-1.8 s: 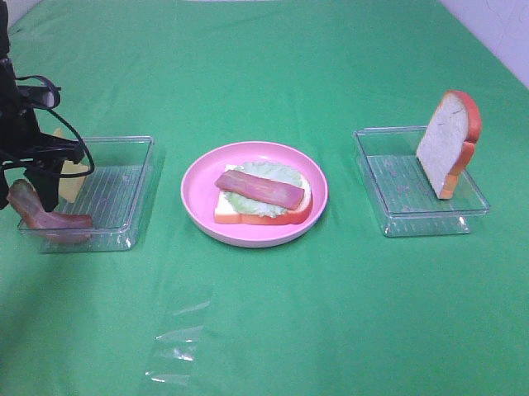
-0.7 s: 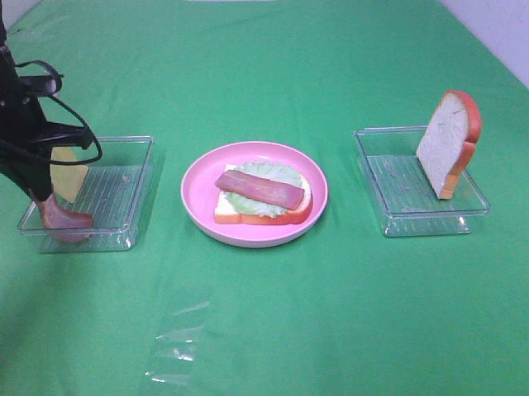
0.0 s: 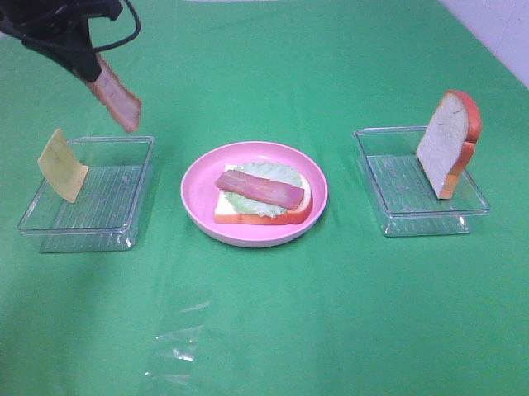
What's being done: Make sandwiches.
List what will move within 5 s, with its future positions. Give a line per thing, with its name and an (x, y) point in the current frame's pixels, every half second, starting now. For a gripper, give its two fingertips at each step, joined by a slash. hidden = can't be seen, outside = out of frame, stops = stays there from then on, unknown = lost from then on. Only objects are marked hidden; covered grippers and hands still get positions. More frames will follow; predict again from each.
bacon strip: (113, 92) (206, 94) (297, 148) (287, 159) (278, 170) (269, 178) (259, 184) stops
left gripper: (88, 81)/(95, 81) (195, 82)/(202, 80) (290, 135)/(296, 134) (270, 148)/(276, 147) (250, 160)/(256, 160) (224, 162)/(247, 166) (184, 144)/(257, 161) (112, 72)/(190, 83) (0, 96)/(53, 101) (5, 127)/(74, 130) (11, 151)/(87, 153)

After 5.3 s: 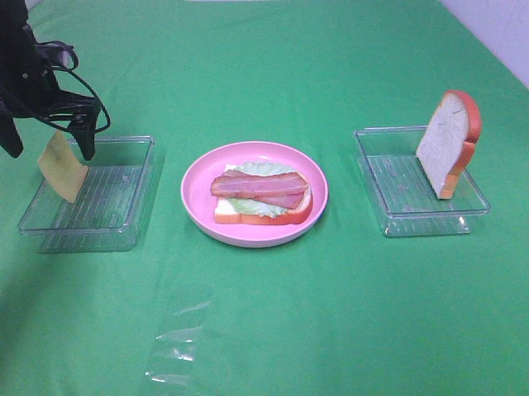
yellow cheese slice: (63, 166) (63, 166) (63, 166) (63, 166) (66, 117) (158, 95) (249, 141) (280, 172) (267, 180) (261, 185) (261, 185)
left gripper: (16, 158)/(88, 160) (35, 158)/(69, 159) (35, 158)/(67, 159) (47, 156)/(55, 158) (51, 106)/(57, 109) (145, 86)/(151, 86) (237, 132)/(243, 132) (267, 165)/(272, 166) (240, 165)/(265, 170) (205, 142)/(259, 158) (97, 105)/(169, 121)

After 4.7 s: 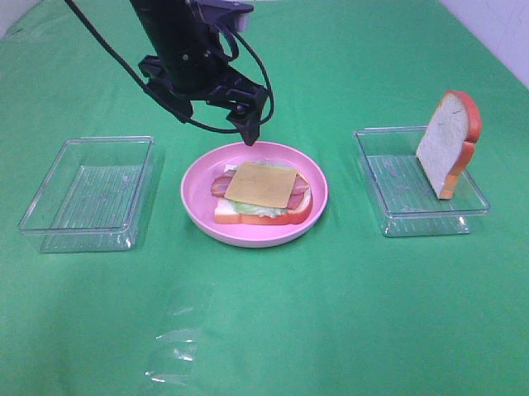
left gripper: (185, 122)/(250, 145) (29, 92)/(102, 101) (0, 79)/(8, 85) outside outside outside outside outside outside outside outside

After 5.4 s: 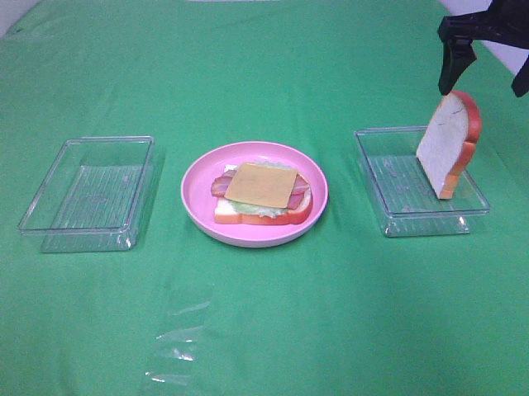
white bread slice: (449, 144) (449, 144) (449, 144) (447, 145) (447, 144) (450, 114) (430, 74) (339, 72) (263, 114) (245, 144) (256, 155)
right gripper: (444, 94)/(517, 97) (438, 127)/(503, 133) (430, 136)/(474, 143) (438, 138)/(465, 142) (445, 138)/(459, 140) (449, 109)/(463, 112) (431, 65)/(443, 72) (343, 61)/(353, 73) (266, 106)/(275, 119) (247, 136)/(255, 148) (256, 149)/(265, 160)

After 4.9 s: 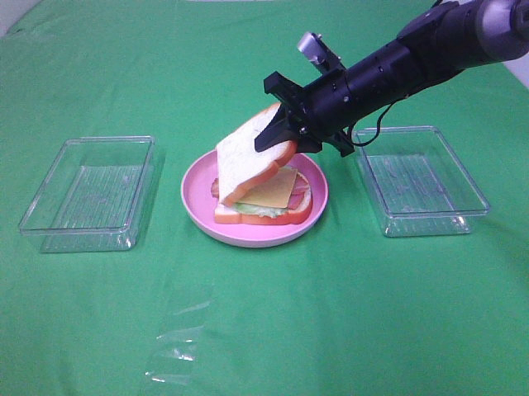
white bread slice: (255, 154) (257, 158) (261, 164) (269, 171) stops
right gripper: (255, 148)/(264, 159) (257, 151)/(266, 162) (254, 153)/(285, 169) (279, 161)/(323, 170) (336, 157)/(393, 159) (401, 146)/(478, 144) (449, 149)/(525, 147) outside outside outside outside

